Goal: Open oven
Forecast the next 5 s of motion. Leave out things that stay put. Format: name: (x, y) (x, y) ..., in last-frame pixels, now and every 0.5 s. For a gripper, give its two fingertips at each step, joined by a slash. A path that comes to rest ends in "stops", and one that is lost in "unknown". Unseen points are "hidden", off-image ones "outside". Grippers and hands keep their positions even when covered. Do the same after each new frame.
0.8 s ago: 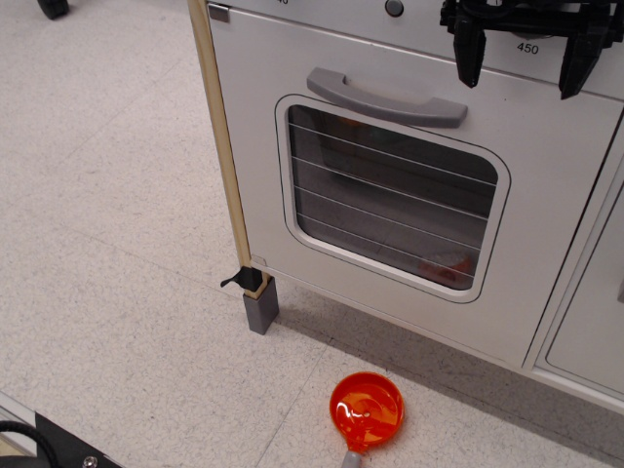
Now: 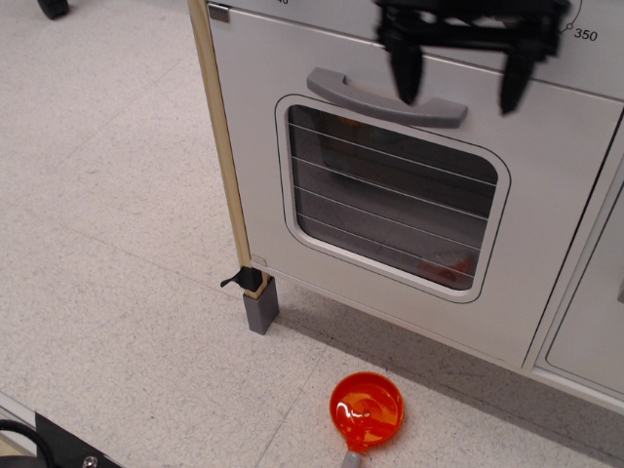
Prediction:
white oven door with window and gray handle: (405, 185) (405, 185) (405, 185) (404, 186) (404, 188) (397, 202) (390, 214) (397, 201) (398, 200) (388, 215) (369, 234)
black robot gripper: (408, 104)/(506, 114) (348, 112)/(431, 90) (315, 132)/(374, 84) (329, 150)/(369, 96) (340, 156)/(376, 99) (319, 168)/(367, 110) (314, 163)/(371, 113) (385, 118)/(439, 59) (399, 134)/(450, 73) (371, 154)/(428, 100) (318, 159)/(389, 113)

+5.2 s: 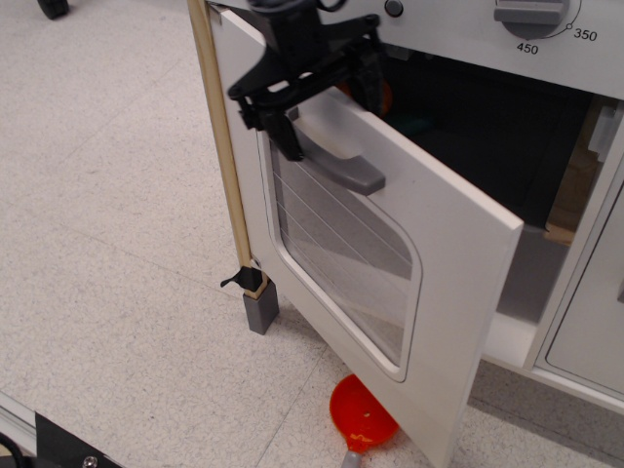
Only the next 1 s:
white oven door with window and gray handle: (362, 241) (313, 267) (171, 283)
black robot gripper: (295, 160)/(373, 117) (217, 143)/(302, 119) (103, 139)/(182, 148)

